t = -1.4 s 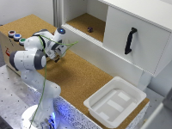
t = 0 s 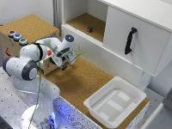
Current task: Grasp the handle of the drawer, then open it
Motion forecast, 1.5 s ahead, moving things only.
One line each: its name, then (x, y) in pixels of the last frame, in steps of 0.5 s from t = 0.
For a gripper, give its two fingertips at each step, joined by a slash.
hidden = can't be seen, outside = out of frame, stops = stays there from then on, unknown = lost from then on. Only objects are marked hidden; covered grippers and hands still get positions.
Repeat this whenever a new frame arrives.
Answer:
gripper: (66, 59)/(65, 57) (68, 61)/(66, 58) (70, 58)/(64, 51) (63, 43)/(54, 38)

